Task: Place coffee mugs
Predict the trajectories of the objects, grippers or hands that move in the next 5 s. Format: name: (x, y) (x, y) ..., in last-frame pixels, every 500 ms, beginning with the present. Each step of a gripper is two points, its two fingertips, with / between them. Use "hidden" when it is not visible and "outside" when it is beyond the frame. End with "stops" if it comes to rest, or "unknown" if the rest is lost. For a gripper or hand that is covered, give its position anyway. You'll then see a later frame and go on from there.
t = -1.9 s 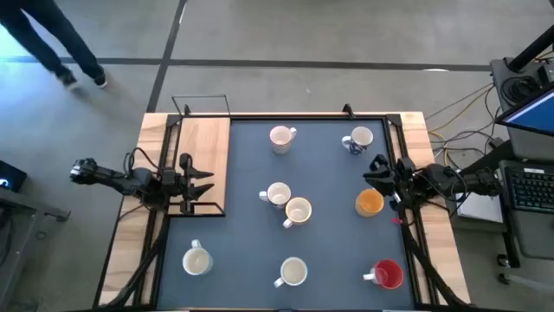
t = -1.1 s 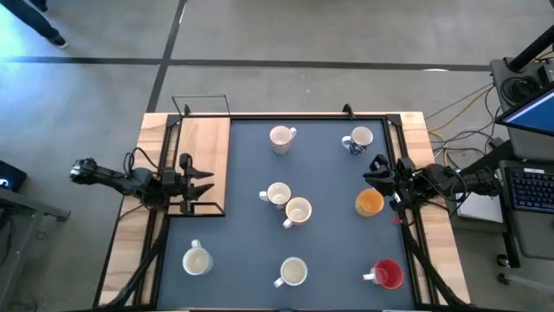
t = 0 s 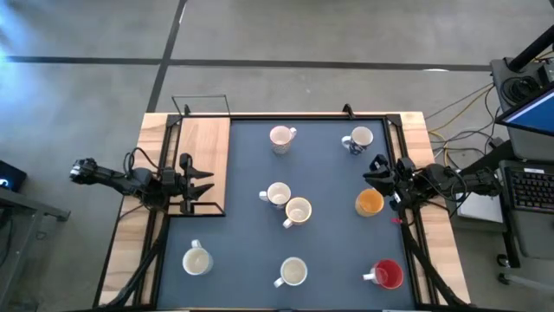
blue-patterned white mug: (359, 140) (359, 140) (359, 140) (359, 140) (359, 140) (359, 140) (359, 140) (359, 140) (359, 140) (359, 140) (342, 145)
robot's right gripper: (362, 179)/(361, 177) (362, 178)/(361, 175) (362, 178)/(361, 175) (354, 168)/(354, 166) (353, 166)/(355, 161) (355, 154)/(361, 151) (349, 152)/(355, 149) (349, 141)/(356, 140) (346, 139)/(352, 137) (349, 143)/(354, 141) (341, 149)/(341, 149)

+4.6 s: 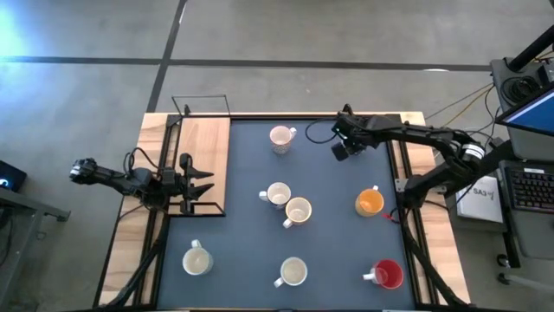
blue-patterned white mug: (359, 140) (337, 146) (315, 151) (293, 156) (284, 168) (281, 174) stops
robot's right gripper: (349, 144)/(353, 142) (334, 147)/(334, 147) (303, 154)/(303, 154) (289, 164)/(289, 164) (281, 174)/(281, 173) (277, 175)/(279, 172) (274, 153)/(277, 149) (280, 143)/(283, 140) (278, 146)/(281, 142) (276, 150)/(277, 150) (261, 153)/(261, 153)

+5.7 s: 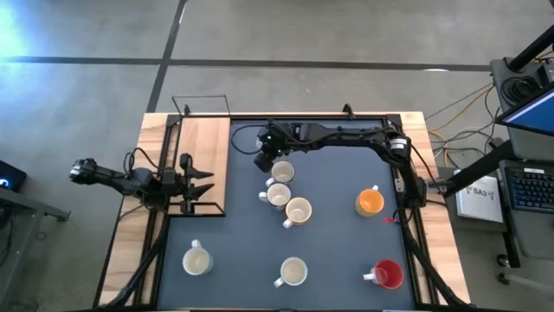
robot's left gripper: (214, 175)/(214, 184) (214, 176)/(214, 184) (214, 176)/(215, 184) (214, 176)/(215, 184) (214, 176)/(215, 184) (214, 176)/(215, 184) (214, 176)/(215, 184) (198, 162)/(198, 170) (216, 157)/(217, 164) (216, 152)/(221, 158) (242, 154)/(244, 161)
robot's right gripper: (264, 148)/(264, 147) (267, 154)/(268, 154) (265, 156)/(268, 153) (258, 149)/(261, 146) (261, 151)/(264, 147) (275, 171)/(277, 168) (296, 178)/(298, 175) (310, 179)/(312, 176) (310, 179)/(312, 176) (310, 178)/(312, 175) (310, 173)/(313, 170)

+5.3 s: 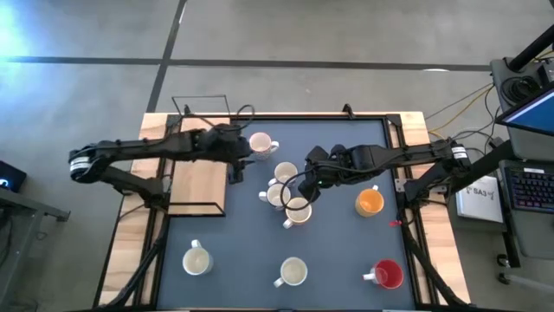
pale pink patterned mug: (262, 146) (262, 146) (261, 146) (256, 141) (232, 123) hidden hidden hidden hidden hidden (189, 123)
robot's left gripper: (253, 153)/(254, 160) (257, 147)/(258, 154) (258, 150)/(258, 156) (257, 151)/(257, 151) (236, 134)/(236, 135) (200, 128)/(201, 128) (195, 126)/(196, 127) (196, 125)/(197, 125) (193, 123)/(196, 126) (191, 117)/(195, 120) (215, 133)/(217, 136)

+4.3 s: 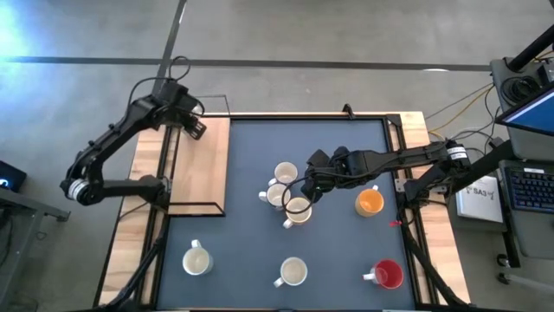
robot's left gripper: (192, 119)/(195, 122) (204, 124)/(208, 127) (229, 142)/(232, 146) (248, 165)/(249, 170) (265, 171)/(265, 176) (277, 168)/(276, 174) (280, 174)/(278, 179) (279, 174)/(278, 179) (279, 177)/(277, 182) (281, 179)/(280, 182) (277, 175)/(277, 175)
robot's right gripper: (315, 173)/(317, 170) (315, 173)/(317, 170) (317, 174)/(319, 171) (324, 172)/(326, 170) (327, 179)/(329, 177) stops

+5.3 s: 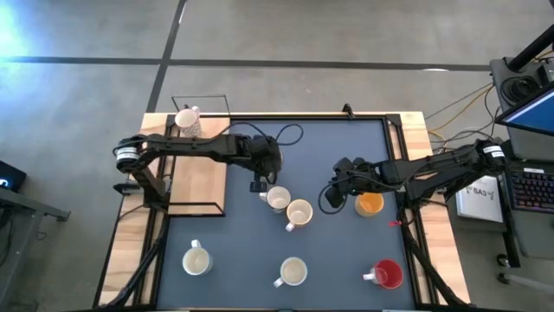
blue-patterned white mug: (271, 161) hidden (216, 121) stops
robot's left gripper: (272, 168)/(272, 168) (245, 142)/(245, 142) (223, 131)/(223, 131) (221, 127)/(221, 127) (220, 128)/(221, 128) (216, 124)/(218, 127) (214, 124)/(216, 128) (217, 154)/(219, 158) (203, 202)/(204, 205) (185, 226)/(187, 229) (185, 248)/(188, 251)
robot's right gripper: (329, 182)/(330, 179) (329, 182)/(331, 180) (329, 182)/(331, 180) (329, 182)/(331, 180) (329, 182)/(331, 180) (329, 182)/(331, 180) (332, 180)/(333, 177) (342, 173)/(344, 170) (339, 187)/(340, 185) (343, 196)/(343, 194) (343, 197)/(344, 195)

